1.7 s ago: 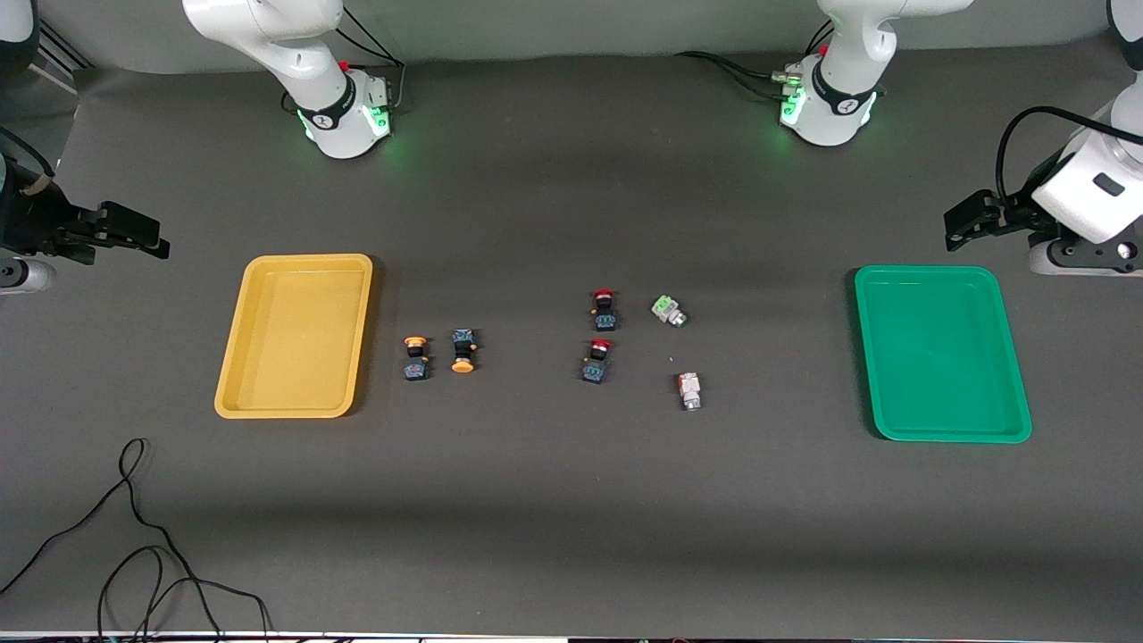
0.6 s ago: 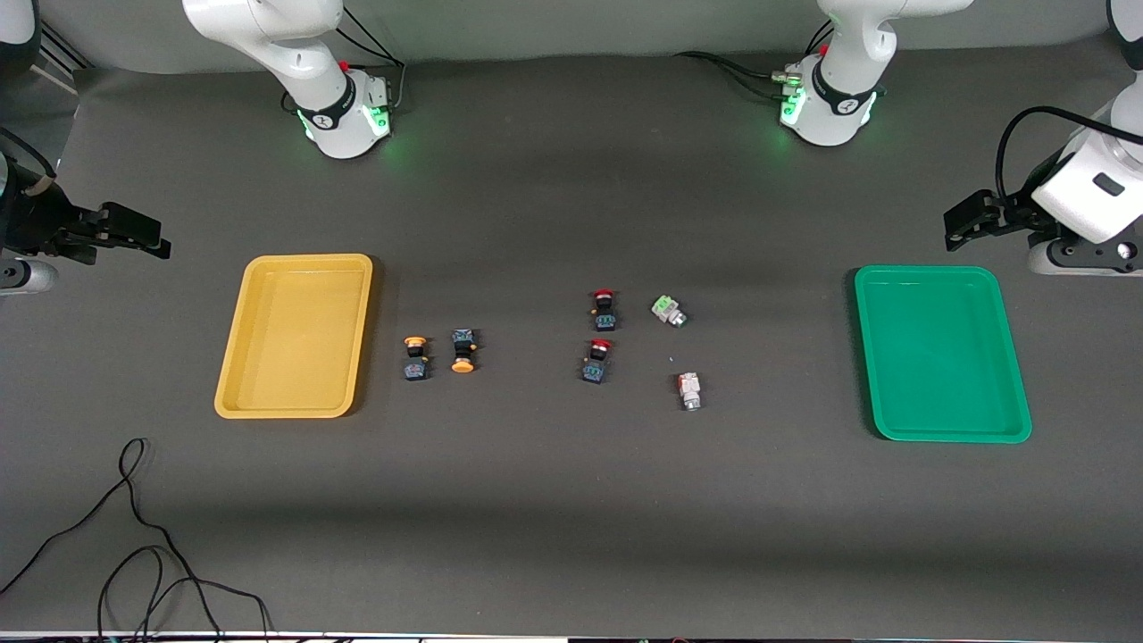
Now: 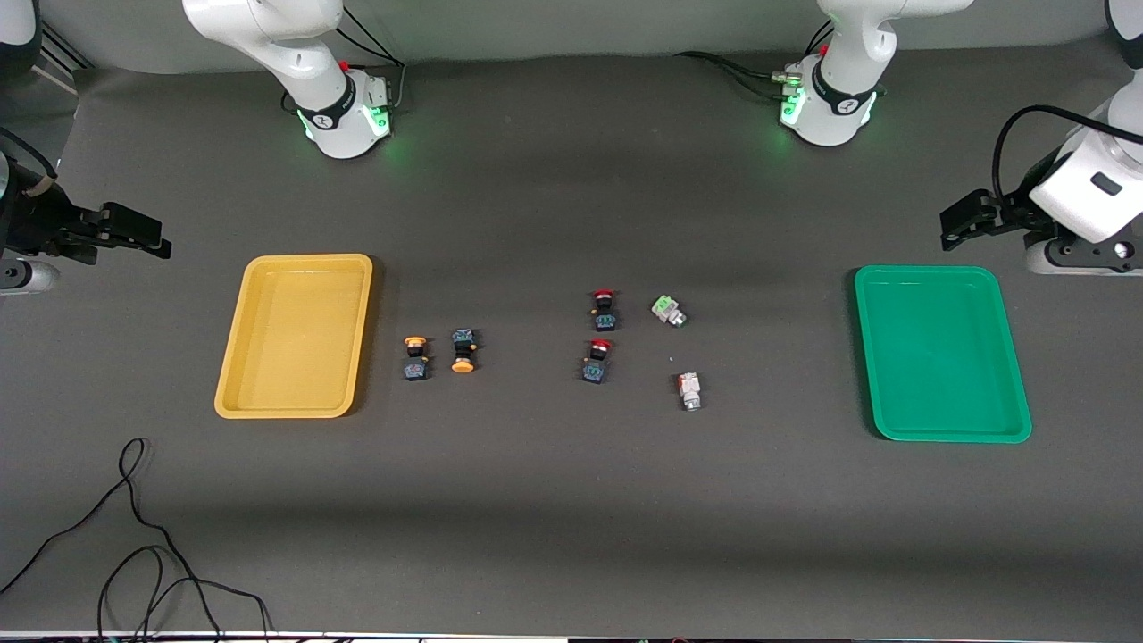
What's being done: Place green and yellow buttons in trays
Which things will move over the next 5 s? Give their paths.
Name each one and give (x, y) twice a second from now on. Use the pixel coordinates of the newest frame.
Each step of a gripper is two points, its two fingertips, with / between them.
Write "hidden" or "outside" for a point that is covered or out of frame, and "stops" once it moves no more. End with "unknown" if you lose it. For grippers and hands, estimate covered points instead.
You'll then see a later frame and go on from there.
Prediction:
black button with yellow cap: (416, 357) (416, 357) (416, 357) (416, 357) (416, 357) (416, 357) (416, 357) (416, 357) (369, 346) (327, 342) (312, 348)
white and green button: (670, 311) (670, 311) (670, 311) (670, 311) (670, 311) (670, 311) (670, 311) (665, 311) hidden hidden (966, 305)
robot's left gripper: (947, 244)/(1023, 244) (849, 239)/(918, 230) (690, 234)/(744, 202) (663, 244)/(710, 208) (656, 293)/(694, 262) (653, 315)/(686, 287) (651, 323)/(682, 297) (656, 317)/(670, 305) (672, 277)/(690, 262) (790, 257)/(815, 248) (972, 290)/(1000, 289)
robot's right gripper: (98, 258)/(166, 252) (99, 258)/(167, 252) (141, 253)/(209, 252) (258, 279)/(322, 276) (338, 322)/(392, 317) (387, 343)/(434, 338) (395, 357)/(440, 353) (410, 362)/(429, 361) (375, 352)/(396, 352) (300, 338)/(323, 337) (302, 350)/(322, 348)

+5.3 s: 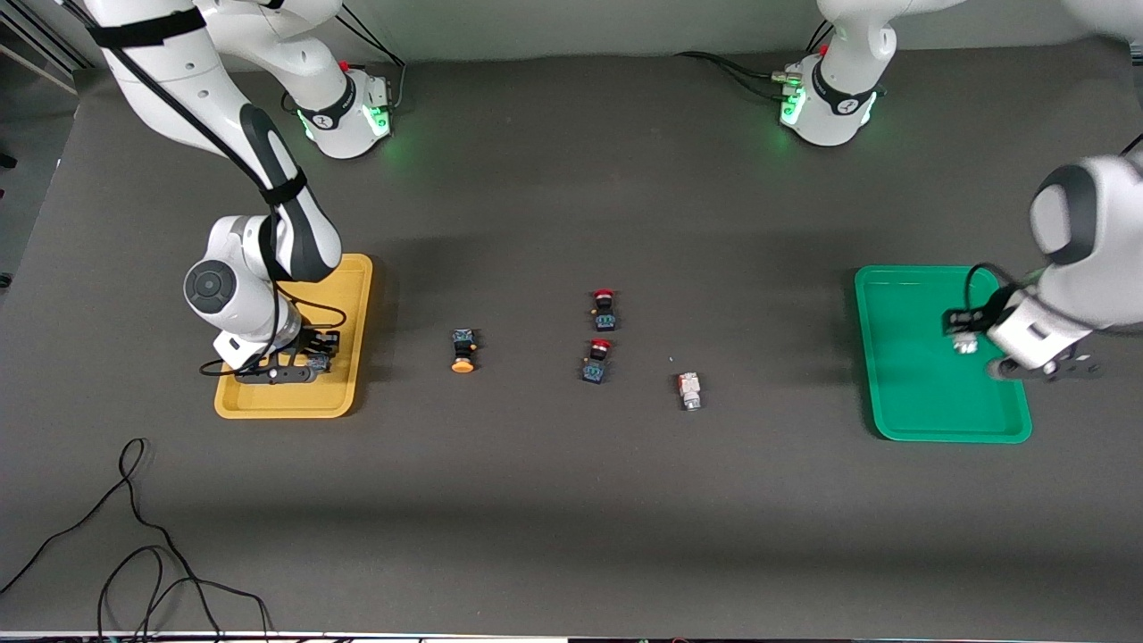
black button with yellow cap: (463, 350) (463, 350) (463, 350) (463, 350) (463, 350) (463, 350) (463, 350) (475, 347) (389, 339) (300, 332) (264, 333)
white and green button: (964, 338) (924, 369) stops
robot's left gripper: (949, 328)/(973, 328) (910, 366)/(931, 365) (907, 364)/(953, 362) (943, 329)/(1003, 326) (747, 336)/(802, 330) (678, 356)/(729, 343) (669, 376)/(716, 364) (668, 383)/(709, 372) (680, 384)/(695, 379) (695, 361)/(714, 356) (867, 311)/(889, 309)
robot's right gripper: (312, 354)/(332, 354) (314, 355)/(334, 355) (291, 346)/(337, 344) (324, 339)/(373, 337) (407, 333)/(456, 332) (440, 346)/(487, 342) (446, 357)/(486, 355) (470, 353)/(486, 352) (428, 336)/(445, 337) (302, 335)/(320, 335) (237, 344)/(255, 343)

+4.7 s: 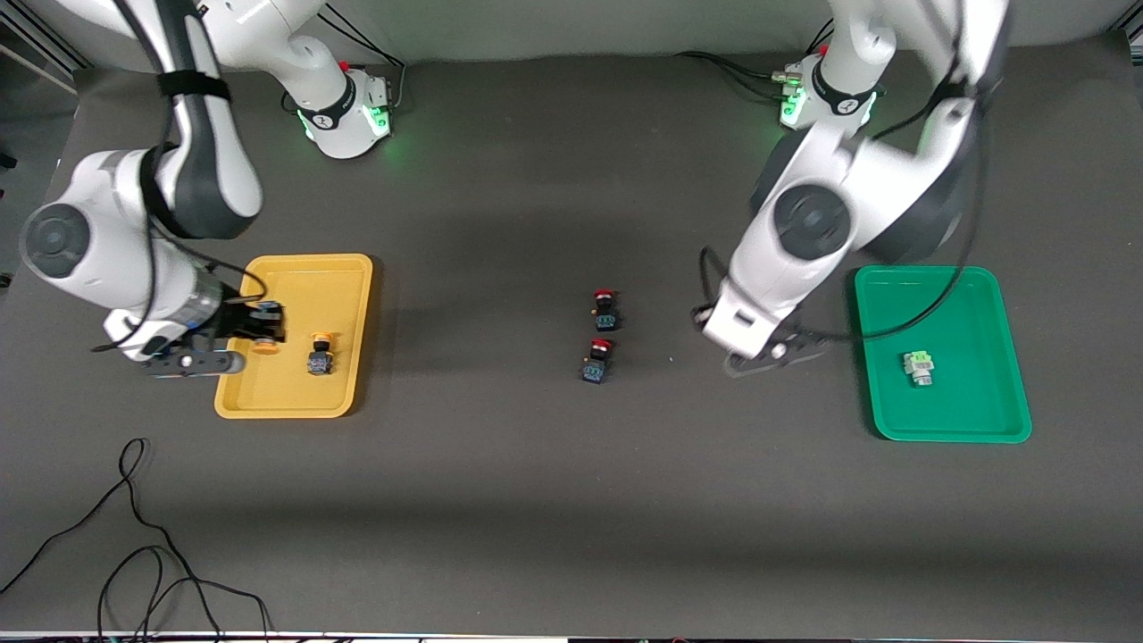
black button with yellow cap: (266, 329) (263, 336) (264, 342) (277, 345) stops
white button with red tab: hidden hidden (1014, 337) (977, 348) (975, 355) stops
robot's left gripper: (723, 325)/(743, 320) (964, 311)/(987, 310) (999, 319)/(1018, 319) (963, 336)/(980, 336) (967, 348)/(989, 348) (1012, 342)/(1069, 342) (1062, 289)/(1135, 290) (1053, 250)/(1139, 258) (988, 248)/(1071, 262) stops
robot's right gripper: (263, 338)/(281, 337) (240, 345)/(257, 343) (257, 352)/(274, 350) (276, 355)/(292, 353) (267, 361)/(303, 355) (249, 364)/(293, 353) (181, 358)/(227, 345) (110, 314)/(166, 302) (62, 252)/(131, 252) (92, 248)/(163, 249) (86, 247)/(157, 249)

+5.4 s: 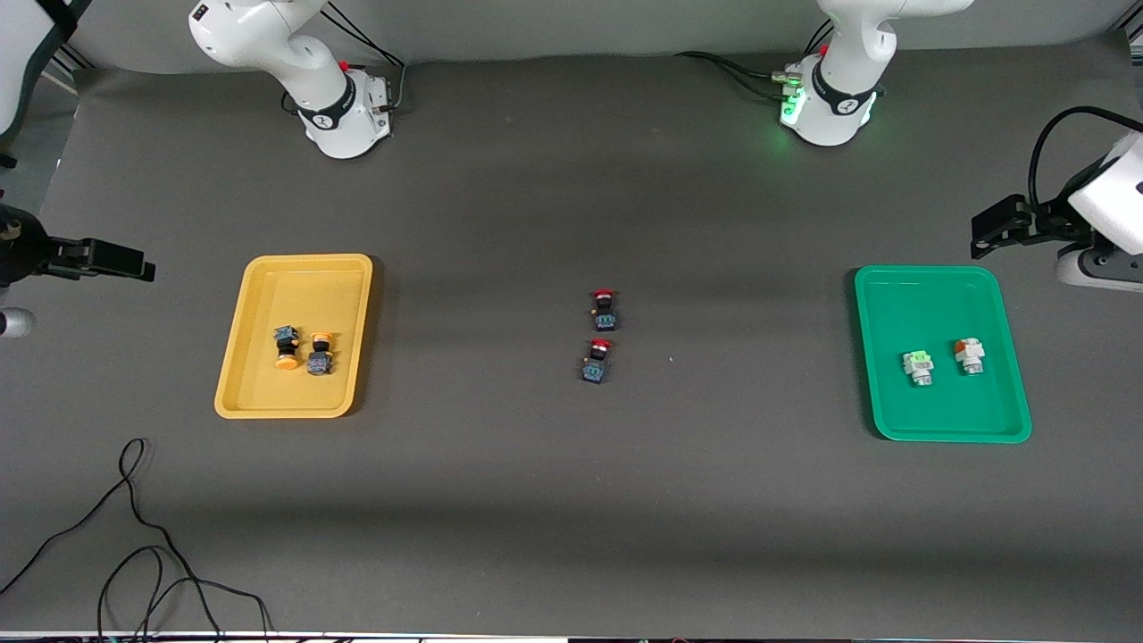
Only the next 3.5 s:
robot's right gripper: (82, 272)/(150, 273) (69, 274)/(139, 274) (60, 262)/(130, 260) (81, 242)/(154, 238) (115, 234)/(187, 229) (123, 238)/(194, 233) (112, 245)/(180, 241) (115, 245)/(183, 241)

